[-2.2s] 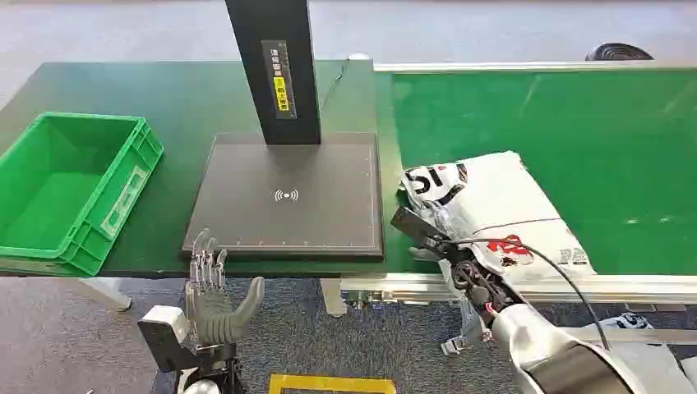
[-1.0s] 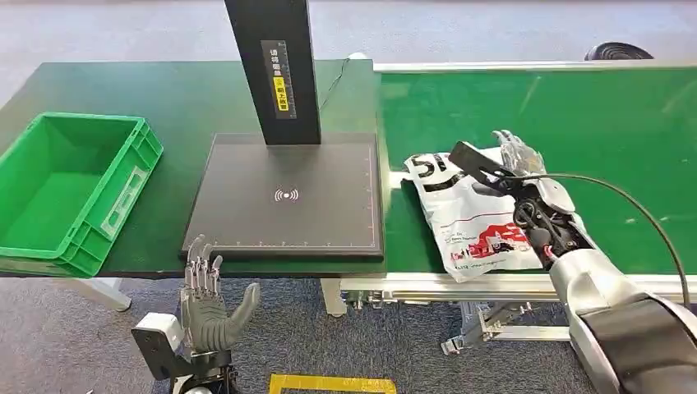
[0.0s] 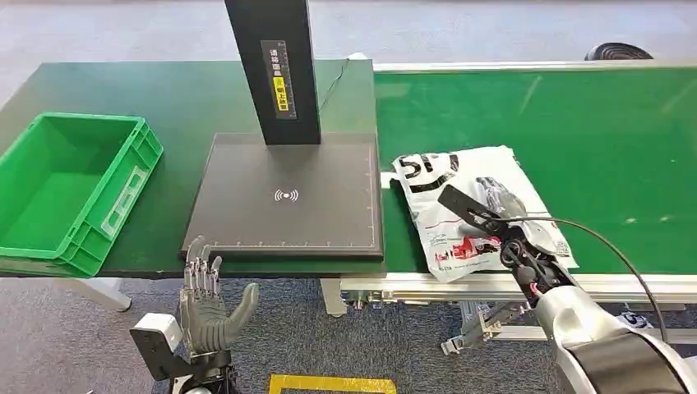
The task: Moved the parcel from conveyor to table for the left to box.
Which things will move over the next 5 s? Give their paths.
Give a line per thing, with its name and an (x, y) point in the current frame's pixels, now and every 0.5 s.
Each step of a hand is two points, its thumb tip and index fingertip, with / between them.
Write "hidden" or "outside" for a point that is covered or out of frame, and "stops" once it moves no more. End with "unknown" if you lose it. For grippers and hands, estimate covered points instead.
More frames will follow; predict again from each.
white plastic mailer parcel: (480, 213) (474, 213) (467, 215) (463, 216) (458, 217) (454, 215) (453, 212) (451, 198) (444, 170) (423, 146) (401, 123)
right robot hand: (462, 229)/(479, 180) (446, 234)/(463, 185) (432, 245)/(450, 196) (427, 249)/(445, 201) (424, 252)/(441, 204) (431, 243)/(440, 214) (437, 235)/(444, 211) (446, 212)/(452, 188) (457, 179)/(458, 149) (451, 163)/(447, 128) (445, 148)/(436, 107)

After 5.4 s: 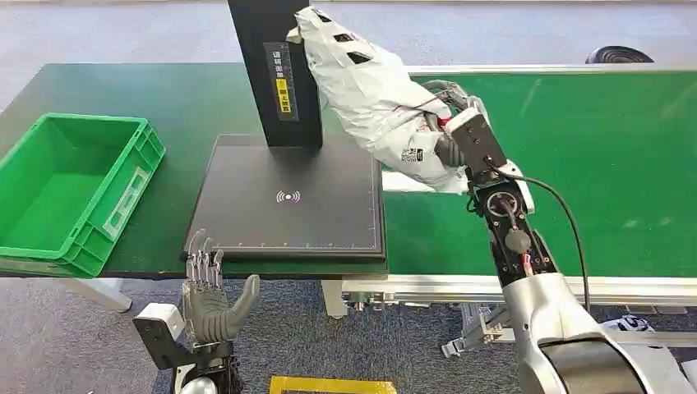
white plastic mailer parcel: (383, 104) (345, 91) (316, 92) (301, 102) (298, 131) (288, 197) (287, 196) (286, 196) (285, 199) stops
left robot hand: (255, 275)/(220, 251) (256, 275)/(223, 251) (258, 274)/(224, 250) (262, 273)/(229, 248) (269, 267)/(237, 243) (276, 263)/(241, 241) (278, 262)/(241, 239) (267, 256)/(229, 227) (236, 244)/(198, 199) (205, 232)/(166, 171) (191, 179)/(170, 108)
right robot hand: (440, 136)/(427, 90) (402, 120)/(389, 80) (346, 110)/(339, 81) (306, 124)/(300, 98) (295, 146)/(295, 110) (282, 167)/(301, 113) (281, 169)/(295, 107) (294, 186)/(310, 120) (328, 223)/(356, 161) (363, 259)/(402, 202) (388, 275)/(431, 222)

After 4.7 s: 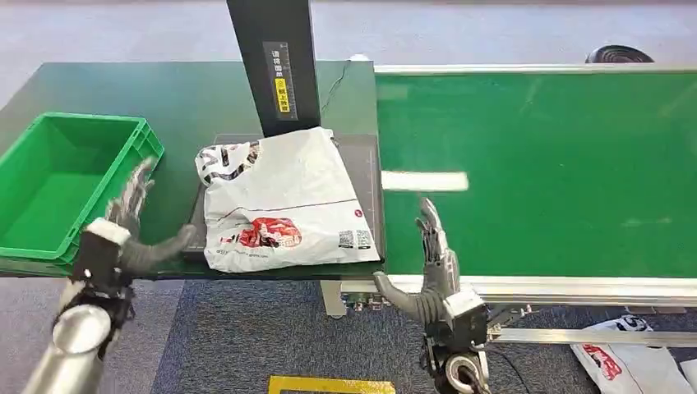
white plastic mailer parcel: (284, 204) (282, 204) (281, 204) (281, 204) (281, 204) (281, 204) (281, 204) (278, 205) (273, 206) (272, 206) (269, 203)
left robot hand: (193, 227)/(154, 160) (190, 147)/(181, 73) (205, 132)/(213, 59) (231, 159)/(248, 94) (257, 186)/(284, 129) (260, 201)/(289, 148) (260, 227)/(287, 175) (262, 246)/(282, 194) (266, 251)/(276, 197) (269, 248)/(274, 199) (266, 238)/(269, 205)
right robot hand: (377, 274)/(420, 219) (395, 276)/(438, 223) (404, 274)/(448, 225) (408, 271)/(451, 223) (412, 267)/(455, 222) (416, 267)/(457, 222) (412, 263)/(453, 218) (409, 261)/(450, 217) stops

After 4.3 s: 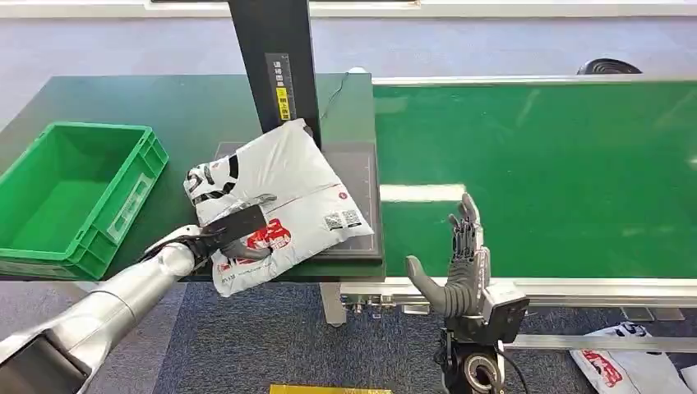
white plastic mailer parcel: (273, 207) (270, 204) (267, 201) (248, 195) (241, 204) stops
left robot hand: (270, 251)/(276, 197) (267, 242)/(271, 203) (265, 233)/(267, 209) (227, 181)/(228, 156) (192, 116)/(191, 95) (192, 117)/(196, 77) (209, 148)/(232, 89) (220, 184)/(262, 139) (231, 215)/(277, 175) (237, 245)/(282, 208) (239, 273)/(284, 235)
right robot hand: (411, 257)/(452, 216) (411, 256)/(452, 214) (411, 255)/(453, 213) (411, 263)/(453, 224) (411, 265)/(453, 225) (411, 267)/(452, 226) (407, 264)/(447, 221) (403, 260)/(441, 216) (400, 257)/(437, 214) (399, 253)/(436, 211) (397, 250)/(433, 208)

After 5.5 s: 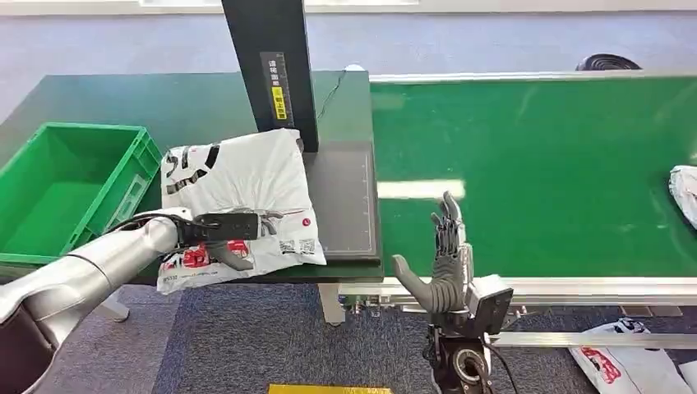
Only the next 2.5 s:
white plastic mailer parcel: (237, 209) (234, 208) (228, 206) (221, 203) (207, 199) (189, 179)
white plastic mailer parcel: (687, 193) (684, 197) (682, 201) (679, 204) stops
left robot hand: (252, 267)/(282, 217) (255, 259)/(277, 208) (256, 249)/(270, 209) (254, 238)/(260, 215) (245, 224)/(247, 210) (221, 186)/(223, 172)
right robot hand: (397, 257)/(435, 214) (402, 262)/(441, 219) (405, 263)/(444, 222) (406, 263)/(446, 223) (408, 267)/(448, 227) (408, 269)/(449, 229)

